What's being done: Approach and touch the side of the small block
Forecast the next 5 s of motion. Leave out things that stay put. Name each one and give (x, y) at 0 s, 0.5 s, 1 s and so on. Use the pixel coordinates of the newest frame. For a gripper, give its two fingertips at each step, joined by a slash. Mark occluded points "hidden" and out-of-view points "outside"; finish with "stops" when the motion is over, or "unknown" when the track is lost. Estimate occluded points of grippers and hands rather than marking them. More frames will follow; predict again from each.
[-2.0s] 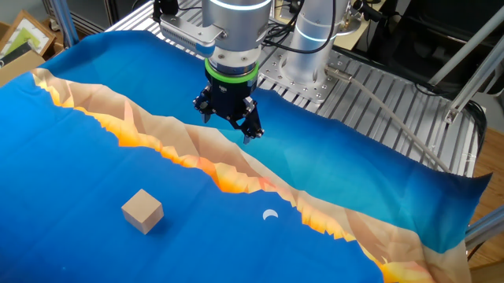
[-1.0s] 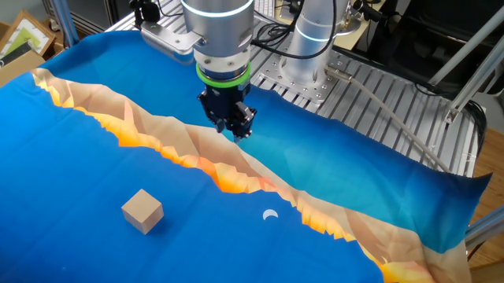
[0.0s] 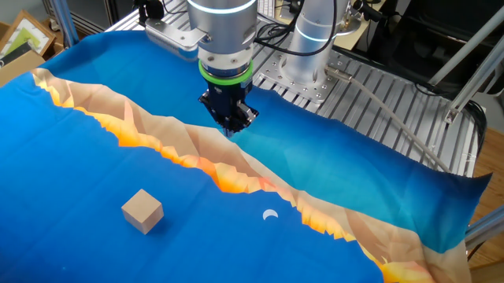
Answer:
black two-finger robot gripper: (227, 137)/(230, 138) (226, 137)/(229, 138) (224, 136)/(227, 138) (217, 136)/(220, 138) (219, 138)/(222, 140) (223, 153)/(226, 154) (226, 164)/(229, 166) (225, 173)/(228, 175) stops

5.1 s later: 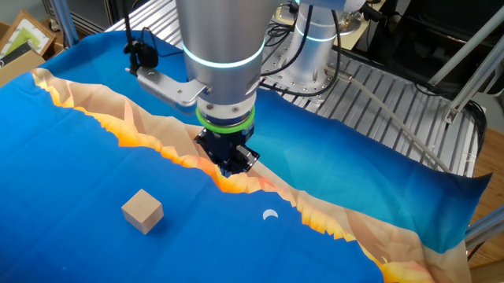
black two-finger robot gripper: (225, 175)/(228, 177) (225, 176)/(228, 178) (220, 182)/(224, 183) (201, 202)/(205, 203) (180, 212)/(184, 214) (176, 216)/(179, 218) (171, 221)/(174, 223) (167, 224)/(170, 226) (169, 222)/(172, 223) (170, 225)/(173, 227) (172, 227)/(176, 229)

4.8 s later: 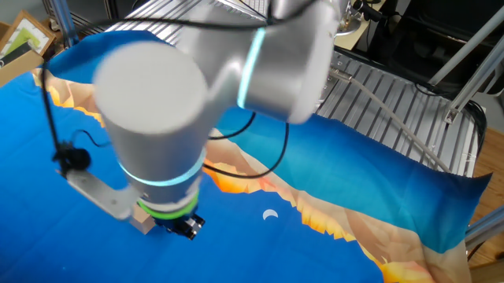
black two-finger robot gripper: (172, 226)/(176, 227) (172, 230)/(176, 232) (174, 232)/(177, 234) (175, 234)/(178, 236) (174, 233)/(177, 235) (171, 233)/(174, 234) (168, 231)/(171, 232) (166, 231)/(169, 233) (165, 231)/(169, 233) (165, 231)/(169, 233) (160, 227)/(163, 229)

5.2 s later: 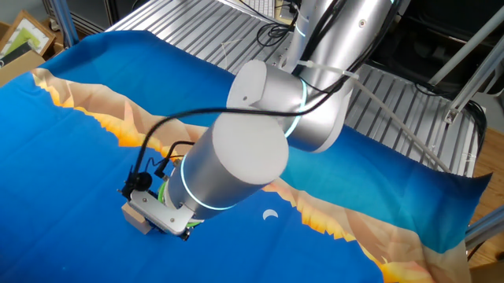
black two-finger robot gripper: (157, 226)/(160, 227) (156, 224)/(159, 226) (155, 224)/(158, 225) (157, 225)/(161, 227) (160, 228)/(163, 229) (164, 234)/(167, 235) (165, 234)/(169, 236) (166, 231)/(169, 233) (160, 227)/(177, 241) (159, 226)/(179, 243) (157, 224)/(181, 245)

